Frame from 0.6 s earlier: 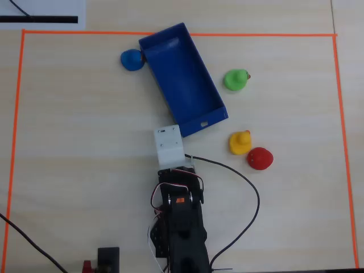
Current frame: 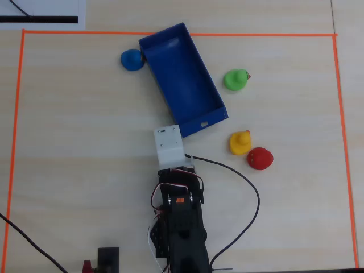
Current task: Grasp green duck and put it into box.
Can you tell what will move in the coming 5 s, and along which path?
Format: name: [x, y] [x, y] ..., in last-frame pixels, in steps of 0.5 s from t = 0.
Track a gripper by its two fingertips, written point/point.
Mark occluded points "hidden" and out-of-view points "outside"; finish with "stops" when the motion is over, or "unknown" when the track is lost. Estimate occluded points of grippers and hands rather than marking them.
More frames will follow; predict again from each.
gripper: [176, 169]/[172, 170] [175, 170]/[172, 170] [175, 170]/[172, 170] [175, 170]/[172, 170] [176, 167]/[176, 167] [208, 87]/[206, 87] [252, 24]/[240, 22] [274, 33]/[263, 29] [263, 70]/[247, 63] [247, 77]/[228, 70] [240, 84]/[218, 77]

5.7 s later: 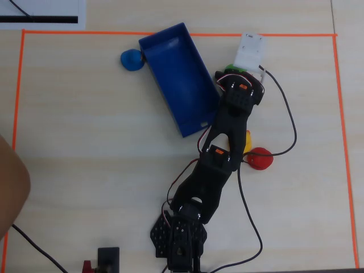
green rubber duck: [235, 75] [240, 75] [249, 75] [239, 82] [200, 88] [183, 82] [178, 82] [174, 85] stops
gripper: [243, 80]/[221, 73] [243, 78]/[231, 75] [247, 78]/[243, 77] [253, 77]/[249, 75] [189, 89]/[185, 89] [179, 84]/[175, 84] [191, 84]/[176, 82] [197, 69]/[193, 69] [186, 125]/[186, 125] [179, 161]/[179, 161] [177, 170]/[177, 170]

